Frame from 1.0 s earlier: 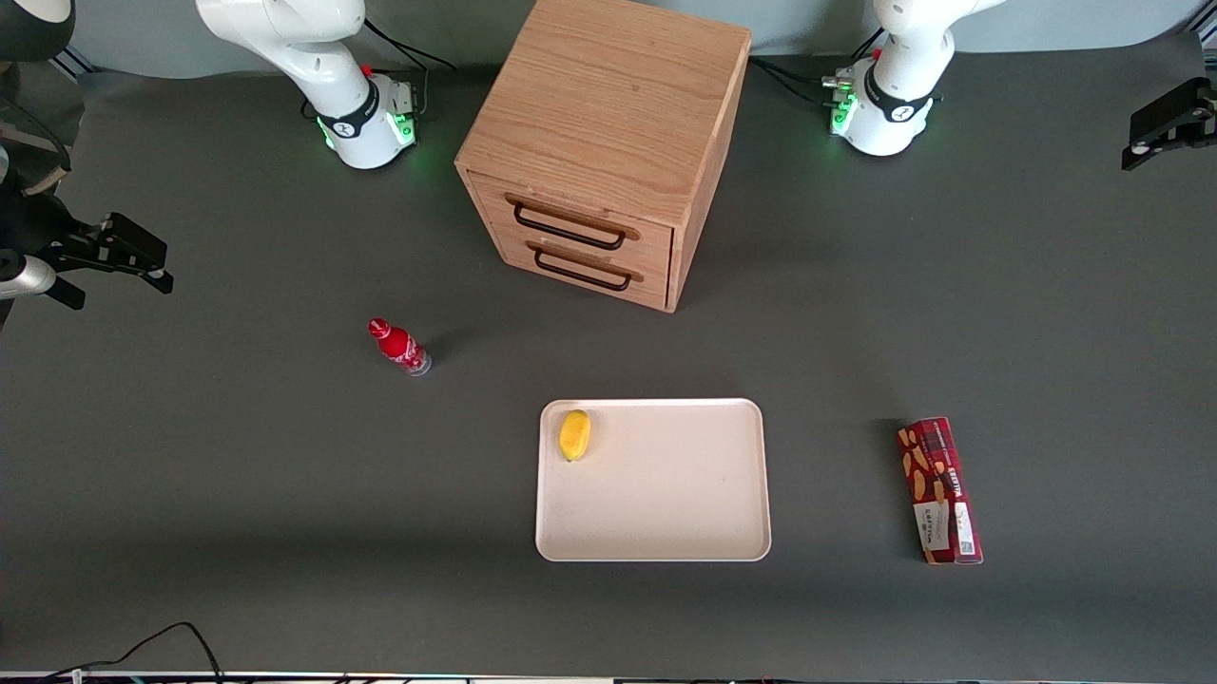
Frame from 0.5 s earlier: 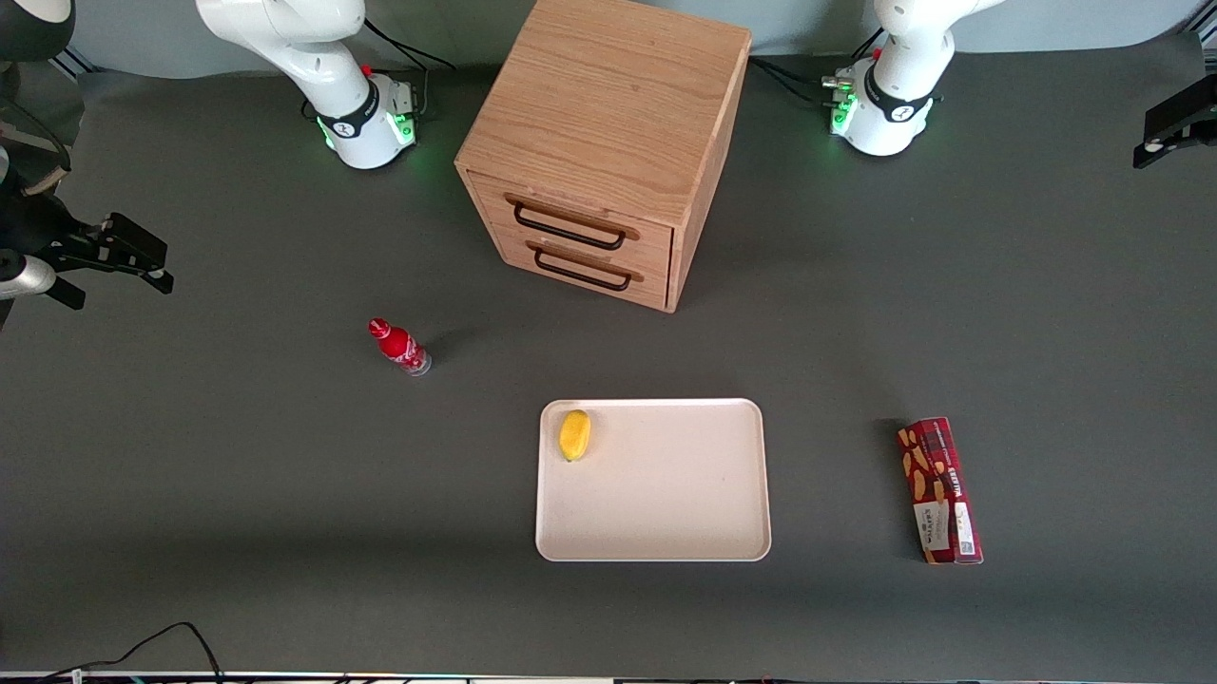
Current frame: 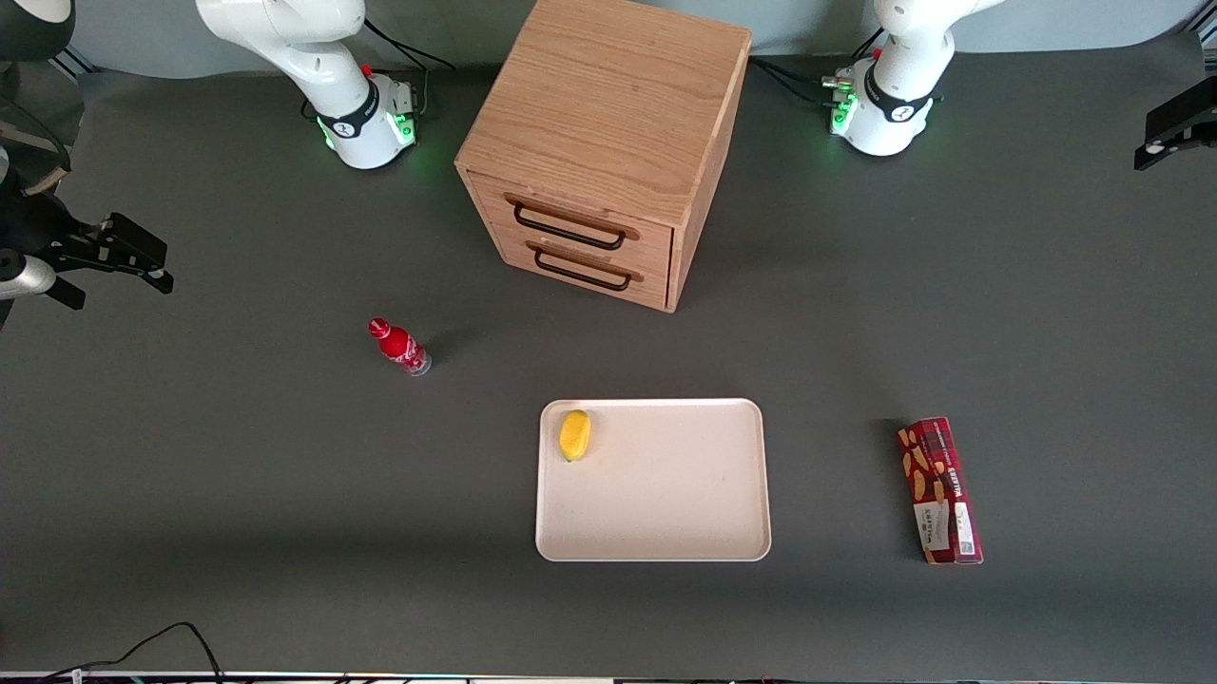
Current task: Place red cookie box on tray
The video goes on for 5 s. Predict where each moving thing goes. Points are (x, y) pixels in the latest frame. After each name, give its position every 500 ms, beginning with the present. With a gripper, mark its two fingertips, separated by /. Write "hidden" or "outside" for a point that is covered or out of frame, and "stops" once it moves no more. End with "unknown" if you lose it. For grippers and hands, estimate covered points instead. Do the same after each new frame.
red cookie box: (939, 490) (939, 490) (939, 490) (939, 490) (939, 490) (939, 490) (942, 493) (950, 501) (888, 440) (786, 428) (728, 460)
gripper: (1137, 163)/outside (1137, 166)/outside (1136, 187)/outside (1022, 415)/(1101, 421) (951, 496)/(1012, 493) (924, 494)/(980, 491) (937, 492)/(956, 491) (950, 503)/(958, 503) (900, 422)/(910, 421) (771, 434)/(780, 433) (726, 457)/(734, 457)

